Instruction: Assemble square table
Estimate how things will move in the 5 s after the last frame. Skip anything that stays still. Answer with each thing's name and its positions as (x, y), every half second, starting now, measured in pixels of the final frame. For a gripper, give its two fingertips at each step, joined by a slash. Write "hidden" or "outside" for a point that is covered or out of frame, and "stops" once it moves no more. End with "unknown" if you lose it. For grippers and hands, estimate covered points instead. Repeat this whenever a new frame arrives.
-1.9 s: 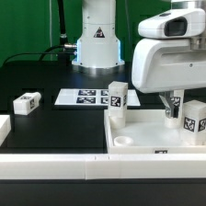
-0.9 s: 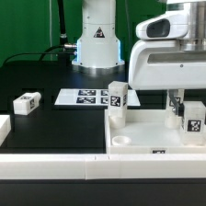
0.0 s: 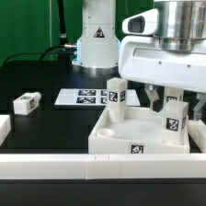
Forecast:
gripper: (166, 113)/(185, 117) (120, 75)/(160, 77) (111, 76)/(151, 79) (44, 76)/(81, 77) (39, 77)/(76, 79) (11, 86)/(45, 88) (17, 87)/(49, 87) (7, 92)/(36, 92) (2, 93)/(31, 94) outside/(27, 96) (5, 98)/(33, 100)

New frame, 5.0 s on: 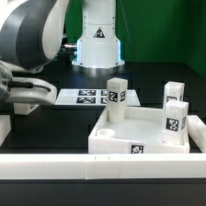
white table leg: (27, 103) (27, 103) (28, 102) (29, 98) (30, 94) (35, 91) (35, 96) (41, 96) (45, 97) (57, 97) (66, 97)
gripper: (5, 98)/(33, 100) (5, 104)/(32, 106) (12, 106)/(28, 107) (20, 98)/(33, 100) (21, 92)/(34, 93) (25, 91)/(39, 92) (26, 91)/(41, 93) (25, 91)/(40, 93) (38, 83)/(54, 84) (50, 82)/(67, 84) (49, 80)/(66, 83)

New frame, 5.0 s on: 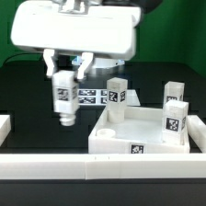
white table leg: (66, 97) (80, 98) (98, 102) (106, 106) (106, 108) (106, 110) (105, 112) stops
gripper: (49, 80)/(66, 83) (77, 80)/(94, 81) (99, 87)/(116, 88) (99, 89)/(116, 90) (98, 94)/(114, 95) (98, 97)/(115, 98) (87, 90)/(125, 94) (84, 74)/(124, 76) (86, 80)/(126, 81) (87, 84)/(126, 85) (86, 93)/(124, 95)

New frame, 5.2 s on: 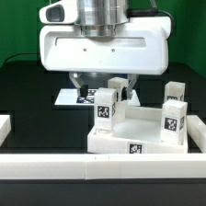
white square tabletop: (139, 131) (138, 131) (138, 131) (142, 130) (142, 130) (142, 130) (142, 130) (142, 130) (142, 130) (142, 130) (144, 130)
white table leg: (105, 112) (104, 112) (104, 112) (108, 112) (108, 112) (108, 112) (108, 112) (108, 112) (108, 112) (109, 112) (111, 112)
white table leg: (173, 122) (173, 122) (173, 122) (176, 121) (177, 121) (177, 121) (177, 121) (177, 121) (176, 121) (177, 121) (179, 120)
gripper: (86, 96)/(124, 98) (97, 97)/(114, 98) (98, 97)/(113, 99) (106, 96)/(114, 101) (105, 96)/(115, 102) (98, 95)/(125, 103) (91, 97)/(128, 101) (89, 99)/(128, 99) (99, 99)/(117, 99) (100, 98)/(117, 100) (108, 98)/(120, 101)

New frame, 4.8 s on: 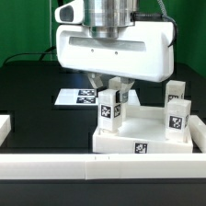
gripper: (104, 98)/(118, 101) (110, 98)/(119, 102) (102, 96)/(126, 104) (96, 97)/(131, 102) (93, 100)/(132, 100) (95, 101)/(128, 98) (103, 100)/(120, 99) (104, 99)/(121, 100) (107, 99)/(120, 102) (110, 99)/(117, 103) (103, 98)/(126, 106)

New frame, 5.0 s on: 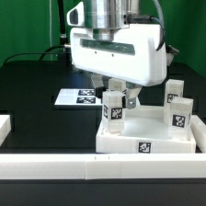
gripper: (103, 98)/(126, 106) (97, 99)/(130, 105) (95, 101)/(134, 102) (96, 103)/(129, 101) (105, 102)/(121, 102) (106, 101)/(122, 103) (109, 101)/(121, 105) (112, 101)/(120, 105) (103, 99)/(129, 107) (97, 101)/(133, 105) (95, 104)/(133, 103)

